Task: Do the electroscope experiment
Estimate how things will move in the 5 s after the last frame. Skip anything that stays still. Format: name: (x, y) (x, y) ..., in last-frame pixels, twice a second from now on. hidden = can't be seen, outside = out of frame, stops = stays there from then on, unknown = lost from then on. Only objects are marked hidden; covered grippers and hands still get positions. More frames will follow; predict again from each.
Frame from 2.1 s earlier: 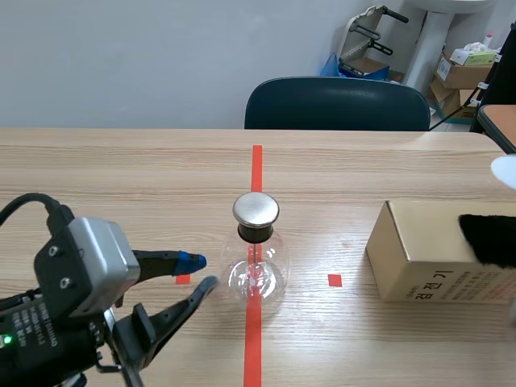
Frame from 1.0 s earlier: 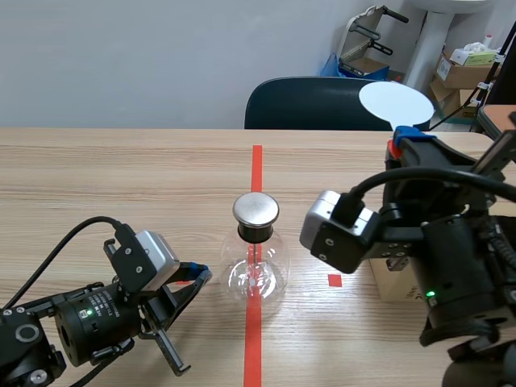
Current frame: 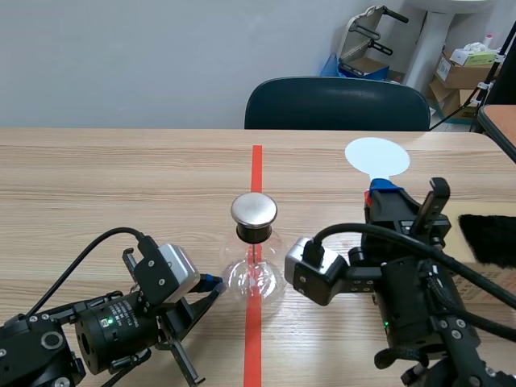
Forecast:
white plastic paddle with red tape: (377, 164) (372, 169) (372, 169) (372, 169) (372, 169) (372, 169) (372, 169) (372, 169) (323, 181) (273, 193) (247, 204)
robot's right gripper: (375, 186) (370, 190) (370, 190) (370, 190) (370, 190) (370, 190) (370, 190) (370, 190) (370, 190) (292, 210) (264, 225)

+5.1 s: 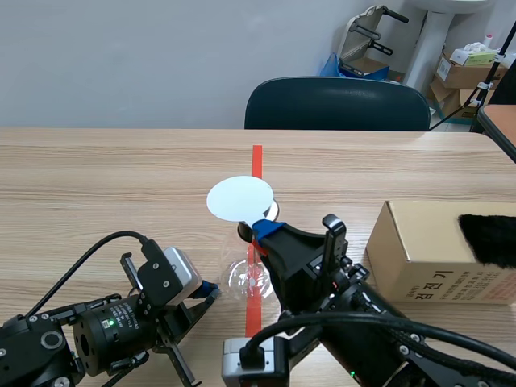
white plastic paddle with red tape: (243, 206) (282, 193) (370, 179) (354, 182) (275, 199) (244, 212) (267, 204) (359, 180) (395, 179) stops
robot's right gripper: (264, 225) (298, 212) (379, 199) (358, 200) (283, 220) (264, 231) (279, 222) (370, 199) (390, 199) stops

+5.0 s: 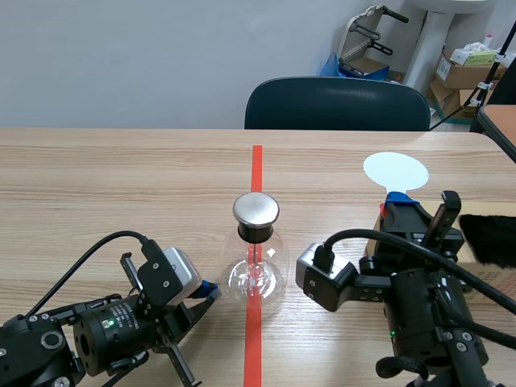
white plastic paddle with red tape: (395, 178) (395, 178) (327, 173) (304, 181) (282, 189) (260, 197) stops
robot's right gripper: (390, 198) (390, 198) (331, 195) (288, 212) (278, 217) stops

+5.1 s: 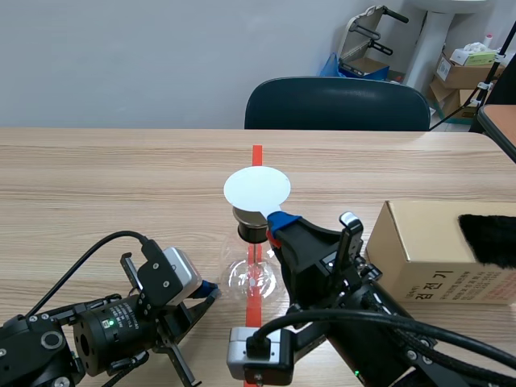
white plastic paddle with red tape: (260, 197) (260, 197) (306, 180) (384, 172) (375, 175) (285, 187) (260, 197) (302, 190) (376, 175) (341, 174) (270, 194)
robot's right gripper: (278, 217) (278, 217) (314, 203) (386, 193) (375, 193) (298, 208) (276, 218) (295, 209) (378, 193) (355, 194) (282, 215)

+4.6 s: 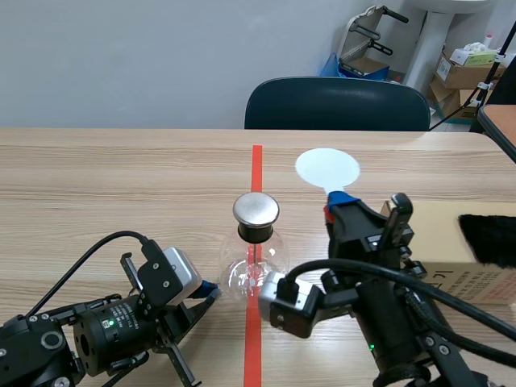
white plastic paddle with red tape: (329, 175) (256, 199) (256, 199) (349, 173) (359, 173) (368, 172) (374, 172) (374, 172) (374, 172) (391, 175) (436, 203)
robot's left gripper: (217, 294) (217, 294) (217, 294) (217, 294) (217, 294) (217, 294) (217, 294) (217, 294) (217, 294) (202, 279) (176, 295)
robot's right gripper: (336, 197) (275, 219) (274, 219) (351, 195) (373, 193) (373, 193) (373, 193) (373, 193) (373, 193) (377, 188) (437, 248)

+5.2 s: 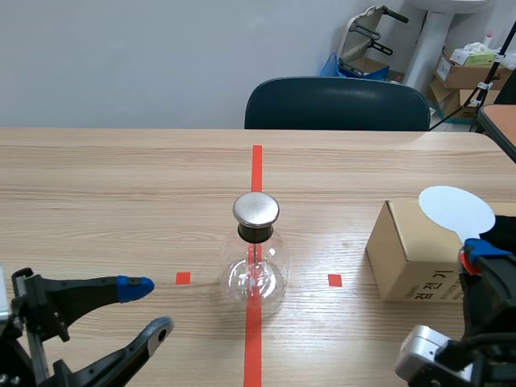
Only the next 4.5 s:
white plastic paddle with red tape: (459, 220) (444, 235) (439, 246) (440, 250) stops
robot's left gripper: (156, 308) (97, 332) (40, 364) stops
robot's right gripper: (469, 245) (452, 257) (447, 265) stops

